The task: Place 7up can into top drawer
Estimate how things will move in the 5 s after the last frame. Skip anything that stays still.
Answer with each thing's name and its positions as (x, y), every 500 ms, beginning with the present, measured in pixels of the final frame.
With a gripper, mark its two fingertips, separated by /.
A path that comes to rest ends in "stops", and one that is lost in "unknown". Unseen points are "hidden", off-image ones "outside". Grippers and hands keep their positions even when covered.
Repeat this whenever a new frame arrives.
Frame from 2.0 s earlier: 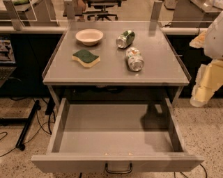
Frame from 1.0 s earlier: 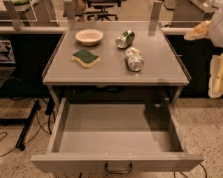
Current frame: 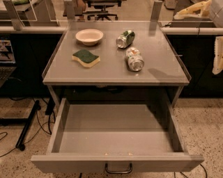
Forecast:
robot gripper: (175, 17)/(215, 73) (176, 18)/(210, 72) (173, 15)/(205, 68) (169, 11)/(200, 62) (167, 10)/(198, 60) (163, 10)/(191, 60) (155, 14)/(180, 59) (152, 15)/(176, 59) (146, 17)/(170, 59) (138, 20)/(165, 58) (130, 22)/(159, 57)

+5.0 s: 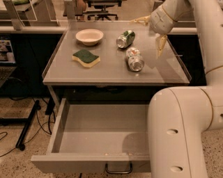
robot gripper: (130, 22)/(159, 57) (127, 25)/(156, 60) (125, 28)/(153, 63) (123, 31)/(151, 65) (123, 31)/(151, 65) (122, 33)/(150, 66) (120, 35)/(148, 67) (119, 38)/(147, 69) (119, 40)/(146, 70) (120, 45)/(143, 70) (122, 50)/(141, 70)

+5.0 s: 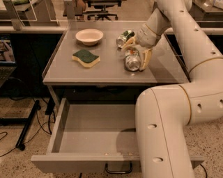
silver 7up can: (133, 59) (130, 59) (126, 59) (126, 59) (129, 59) (134, 62) (139, 68) (145, 69) (147, 73) (146, 82) (145, 90)
robot gripper: (122, 50)/(141, 70) (122, 50)/(138, 67) (122, 51)/(134, 65) (121, 50)/(134, 64) (124, 49)/(137, 65) (130, 52)/(142, 68) (135, 57)/(146, 75) (142, 56)/(151, 78) (145, 59)/(152, 83) (143, 68)/(151, 92) (143, 77)/(149, 100)

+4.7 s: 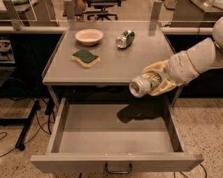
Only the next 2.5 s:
silver 7up can: (145, 84) (145, 93) (145, 102) (143, 108) (139, 109) (139, 109)
robot gripper: (143, 71)/(151, 95) (143, 80)/(149, 103) (144, 89)/(147, 112) (144, 96)/(145, 118) (140, 99)/(140, 119) (141, 99)/(140, 119)

